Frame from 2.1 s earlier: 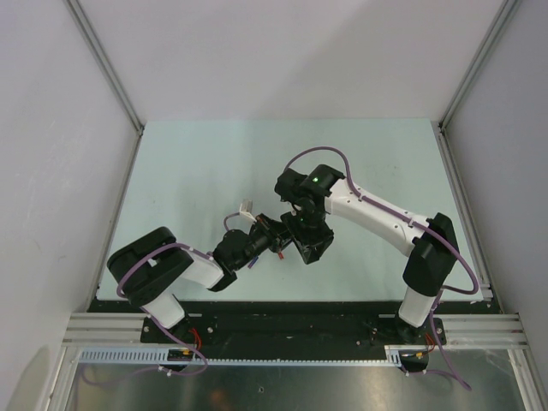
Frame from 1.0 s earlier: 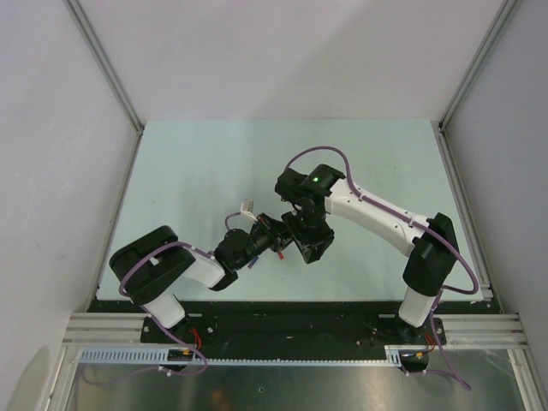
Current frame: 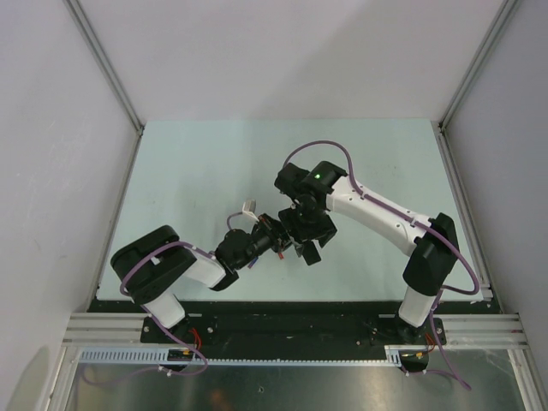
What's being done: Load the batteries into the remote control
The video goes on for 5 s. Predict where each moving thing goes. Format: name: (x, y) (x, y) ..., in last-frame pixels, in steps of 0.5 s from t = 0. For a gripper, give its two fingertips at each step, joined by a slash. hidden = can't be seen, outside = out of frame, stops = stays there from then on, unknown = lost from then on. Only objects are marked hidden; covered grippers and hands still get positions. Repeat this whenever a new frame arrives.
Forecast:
black remote control: (301, 238) (298, 236) (295, 234) (292, 236) (290, 236) (290, 235) (289, 235) (289, 236) (290, 240) stops
robot's left gripper: (306, 228)/(307, 226) (305, 227)/(306, 226) (298, 223)/(298, 222) (297, 225)/(297, 223) (295, 224)/(295, 222) (295, 223)/(295, 222) (294, 222)/(294, 221) (295, 224)/(294, 223) (296, 227)/(296, 226) (297, 231)/(297, 229) (297, 233)/(297, 231)
robot's right gripper: (300, 254)/(320, 246) (298, 248)/(323, 239) (304, 240)/(329, 241) (301, 229)/(316, 235) (296, 238)/(305, 242) (292, 245)/(299, 248) (292, 249)/(295, 251) (291, 252)/(293, 253) (293, 257)/(294, 258) stops

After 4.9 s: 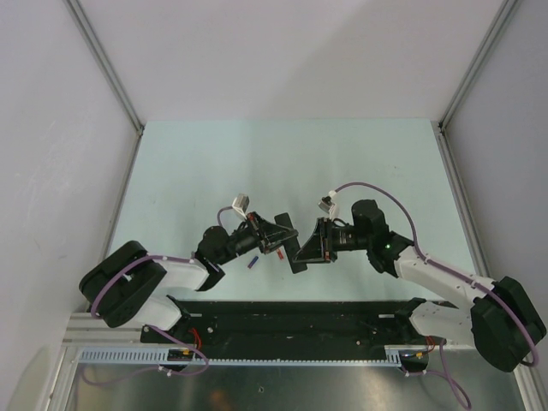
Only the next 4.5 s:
black remote control: (291, 243) (290, 242) (290, 240) (283, 240) (272, 203) (271, 208) (271, 215) (271, 215) (271, 215) (281, 218)
robot's left gripper: (297, 232)/(297, 231) (298, 232)/(298, 231) (298, 231)/(298, 230) (291, 233)/(291, 232) (276, 186)/(278, 186) (264, 202)/(267, 202) (264, 209)/(281, 214) (249, 185)/(272, 187) (252, 210)/(252, 210) (272, 217)/(272, 217)
robot's right gripper: (293, 258)/(295, 259) (293, 257)/(294, 258) (294, 252)/(295, 253) (309, 228)/(316, 231) (339, 239)/(356, 242) (344, 241)/(363, 244) stops

